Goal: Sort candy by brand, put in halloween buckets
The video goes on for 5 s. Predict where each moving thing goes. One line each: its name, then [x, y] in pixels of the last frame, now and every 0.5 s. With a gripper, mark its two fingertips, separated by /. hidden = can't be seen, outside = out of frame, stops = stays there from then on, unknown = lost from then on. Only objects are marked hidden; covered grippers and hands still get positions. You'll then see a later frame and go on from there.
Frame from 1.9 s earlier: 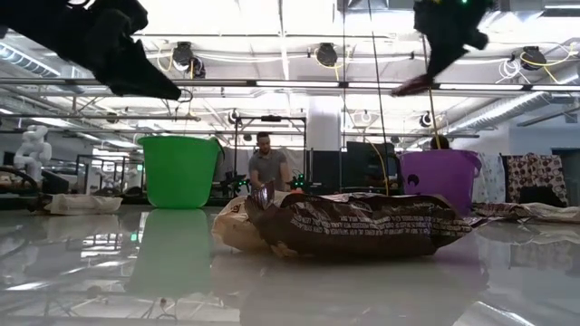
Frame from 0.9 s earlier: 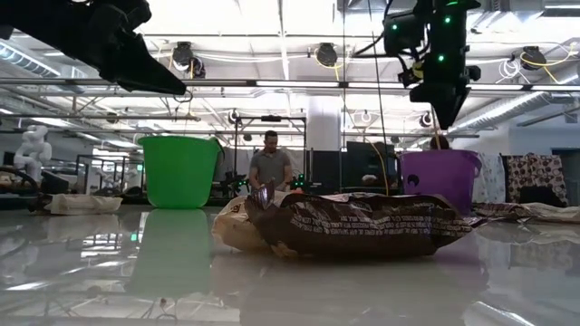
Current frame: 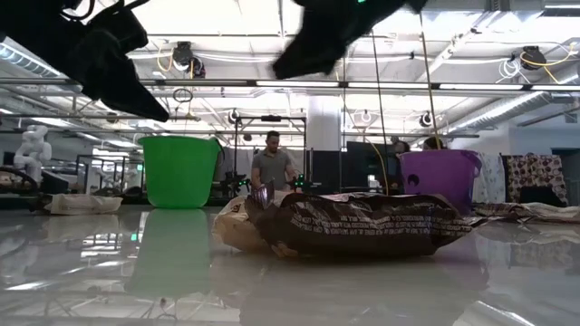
brown candy bar: hidden hidden hidden hidden hidden hidden hidden hidden [279, 168] [360, 142] [427, 135]
robot's left gripper: [168, 119]/[167, 116] [168, 119]/[167, 116] [168, 118]/[168, 116] [160, 130]/[159, 128] [153, 134]/[151, 132] [153, 131]/[151, 129] stops
robot's right gripper: [268, 72]/[270, 79] [68, 85]/[84, 89] outside outside outside outside outside outside [172, 136]/[172, 136] [371, 110]/[371, 110] [435, 115]/[435, 115]

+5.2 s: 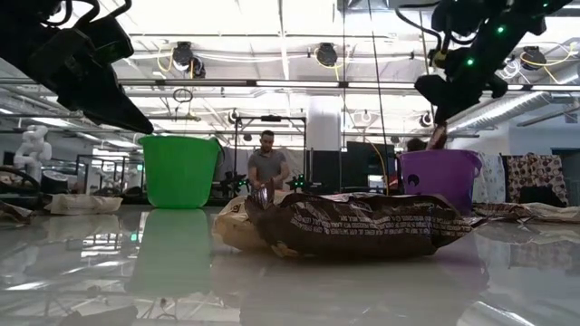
brown candy bar: hidden hidden hidden hidden hidden hidden hidden [346, 173] [400, 135] hidden hidden
robot's left gripper: [152, 130]/[150, 127] [152, 130]/[150, 127] [152, 130]/[150, 127] [153, 129]/[151, 126] [152, 130]/[150, 126] [152, 130]/[150, 127] [151, 131]/[150, 127] [150, 133]/[148, 129] [153, 140]/[152, 137] [160, 140]/[159, 137] [164, 144]/[163, 141]
robot's right gripper: [436, 122]/[436, 122] [433, 124]/[436, 124] [342, 72]/[345, 79] [312, 153]/[319, 154] [312, 200]/[328, 200] [318, 209]/[333, 208] [320, 212]/[327, 212] [358, 165]/[358, 165] [430, 123]/[430, 123] [450, 132]/[453, 130] [454, 128]/[461, 123]

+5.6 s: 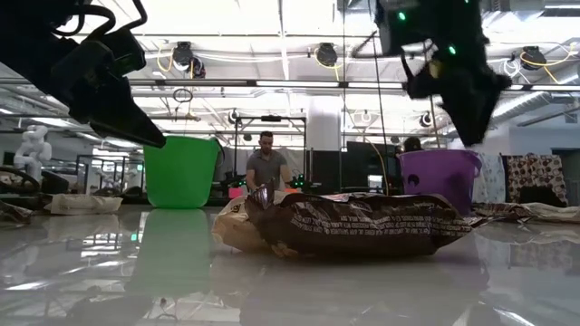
brown candy bar: [499, 212] [499, 212] [494, 211] [478, 198] [423, 136] [418, 120] [432, 138] hidden hidden hidden hidden
robot's left gripper: [164, 144]/[164, 140] [164, 144]/[164, 140] [164, 144]/[164, 140] [164, 144]/[164, 140] [164, 144]/[164, 140] [164, 144]/[164, 140] [164, 144]/[163, 141] [132, 161]/[129, 155] [90, 156]/[93, 157] [114, 165]/[117, 165] [106, 188]/[107, 191]
robot's right gripper: [472, 148]/[480, 145] [484, 202]/[494, 195] [480, 222]/[494, 213] [452, 209]/[453, 208] [395, 139]/[395, 139] [406, 113]/[406, 113] [421, 131]/[425, 127] [370, 118]/[377, 121] [300, 41]/[301, 56] [309, 67]/[309, 79] [306, 57]/[306, 71]

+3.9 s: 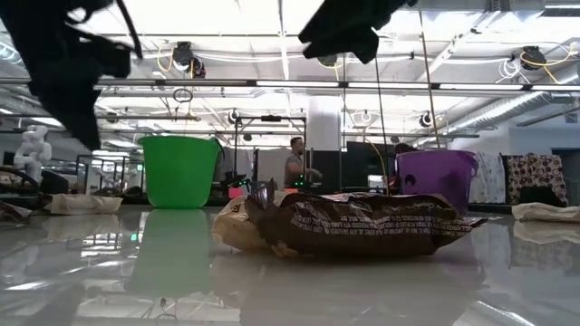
brown candy bar: [65, 203] [65, 203] [65, 203] [65, 203] [110, 203] [117, 204] [118, 204] [116, 203] [115, 203] [113, 204] [108, 204]
cream Whoppers candy packet: [84, 205] [84, 205] [84, 205] [86, 205] [92, 204] [92, 204] [92, 204] [126, 205] [143, 206] stops
robot's left gripper: [95, 150]/[97, 150] [108, 164]/[111, 164] [109, 184]/[110, 186] [108, 197]/[107, 200] [160, 192]/[159, 193] [122, 169]/[120, 171] [112, 159]/[110, 162] [114, 149]/[113, 151] stops
robot's right gripper: [301, 45]/[304, 58] [310, 65]/[309, 78] [306, 57]/[306, 71] [307, 60]/[308, 73] [292, 82]/[294, 94] [226, 120]/[233, 124] [125, 185]/[135, 176] [142, 206]/[152, 198] [147, 201]/[159, 195] [145, 177]/[159, 181] [141, 198]/[155, 205]

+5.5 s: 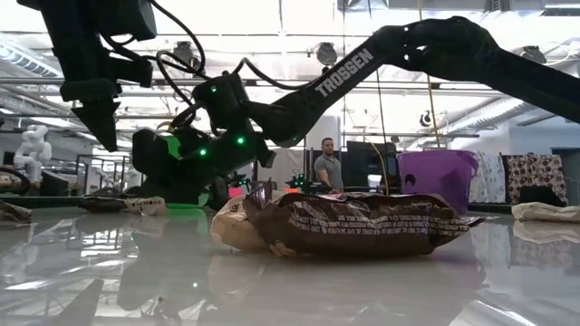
brown candy bar: [108, 204] [108, 204] [105, 202] [100, 197] [165, 190] [304, 61] [391, 41] [419, 124] [427, 140] [444, 136] [448, 148]
cream Whoppers candy packet: [145, 206] [145, 206] [145, 206] [145, 206] [164, 206] [185, 206] stops
robot's left gripper: [114, 149]/[113, 151] [115, 149]/[114, 151] [115, 149]/[115, 151] [115, 149]/[115, 151] [117, 149]/[117, 151] [110, 151]/[108, 152] [145, 151]/[143, 151] [169, 87]/[164, 80] [167, 89]/[163, 83] [167, 91]/[162, 84] [166, 94]/[162, 88]
robot's right gripper: [137, 194]/[147, 198] [136, 195]/[145, 200] [124, 217]/[134, 220] [124, 209]/[124, 210] [181, 165]/[181, 165] [315, 59]/[315, 59] [400, 47]/[400, 47] [430, 109]/[430, 109] [436, 124]/[436, 124] [441, 119]/[441, 119] [439, 120]/[442, 120]

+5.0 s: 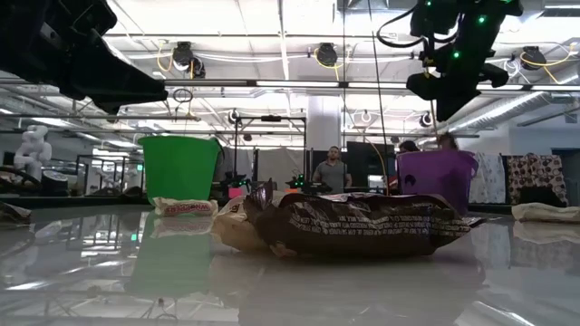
robot's left gripper: [166, 94]/[162, 88] [166, 94]/[162, 88] [165, 92]/[160, 86] [168, 88]/[164, 81] [179, 87]/[175, 82] stops
robot's right gripper: [439, 120]/[442, 120] [411, 98]/[420, 100] [432, 16]/[437, 37] outside outside outside outside outside outside outside outside

